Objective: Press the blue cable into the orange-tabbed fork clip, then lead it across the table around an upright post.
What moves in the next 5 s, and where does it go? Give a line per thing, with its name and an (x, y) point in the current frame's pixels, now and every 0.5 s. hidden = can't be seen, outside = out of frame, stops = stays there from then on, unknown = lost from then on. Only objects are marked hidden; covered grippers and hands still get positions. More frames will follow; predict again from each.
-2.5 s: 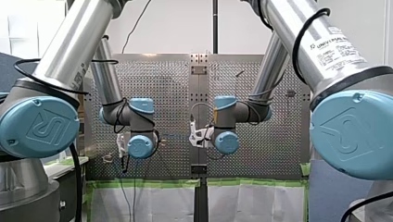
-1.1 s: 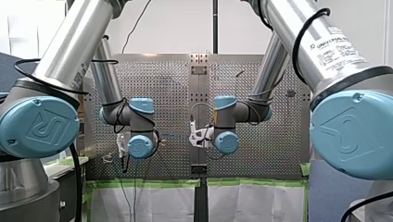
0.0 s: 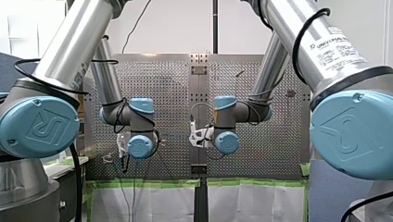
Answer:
robot's left gripper: (154, 135) (154, 135) (154, 135) (154, 135) (154, 137) (154, 137) (154, 137) (154, 137) (152, 127) (149, 128) (145, 133)
robot's right gripper: (211, 131) (211, 131) (211, 131) (211, 131) (211, 131) (211, 131) (199, 150) (195, 152) (200, 131) (193, 128) (193, 140)

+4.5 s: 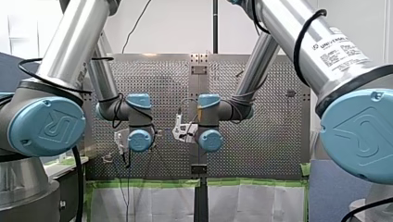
blue cable: (134, 166) (133, 169) (132, 174) (131, 178) (130, 182) (130, 182) (132, 177) (132, 174) stops
robot's left gripper: (149, 128) (145, 133) (141, 142) (138, 160) (140, 175) (139, 177) (143, 164) (142, 156) (140, 153) (139, 152) (140, 149)
robot's right gripper: (193, 128) (193, 140) (199, 158) (199, 161) (202, 157) (204, 156) (204, 156) (203, 156) (204, 156) (209, 161) (211, 161)

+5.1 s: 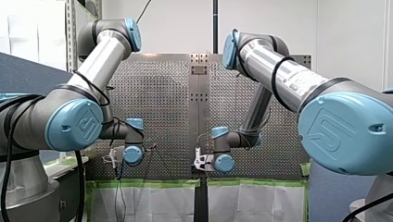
robot's left gripper: (139, 149) (140, 150) (140, 152) (140, 148) (136, 147) (136, 150) (140, 159) (142, 153) (144, 151) (145, 146) (147, 153)
robot's right gripper: (212, 161) (213, 161) (217, 160) (218, 155) (223, 150) stops

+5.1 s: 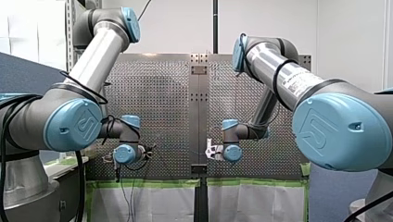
robot's left gripper: (148, 152) (148, 151) (149, 152) (148, 152) (160, 150) (168, 146) (164, 151) (165, 146) stops

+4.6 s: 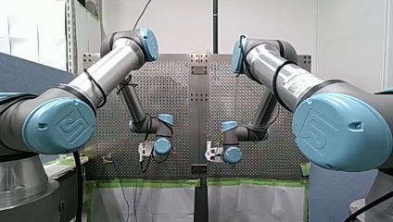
blue cable: (141, 170) (141, 170) (141, 170) (142, 169) (145, 165) (147, 162) (148, 158) (150, 154) (151, 150) stops
robot's left gripper: (164, 149) (164, 147) (162, 146) (161, 146) (164, 144) (175, 129) (176, 113) (175, 95) (175, 72) (178, 63) (185, 61)
robot's right gripper: (222, 154) (222, 154) (222, 155) (222, 155) (223, 152) (222, 137) (218, 120) (218, 100) (218, 76) (224, 51) (233, 41)

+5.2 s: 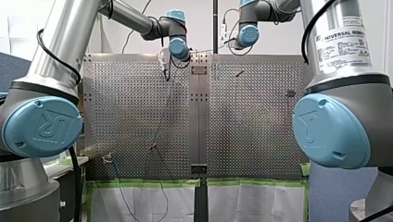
robot's left gripper: (186, 56) (194, 54) (206, 62) (216, 68) (222, 63) (224, 62) (224, 69) (224, 73) (221, 83) (221, 85) (219, 87)
robot's right gripper: (239, 43) (252, 45) (256, 46) (260, 51) (266, 53) (269, 55) (267, 57) (269, 67) (268, 82) (266, 96) (269, 117)

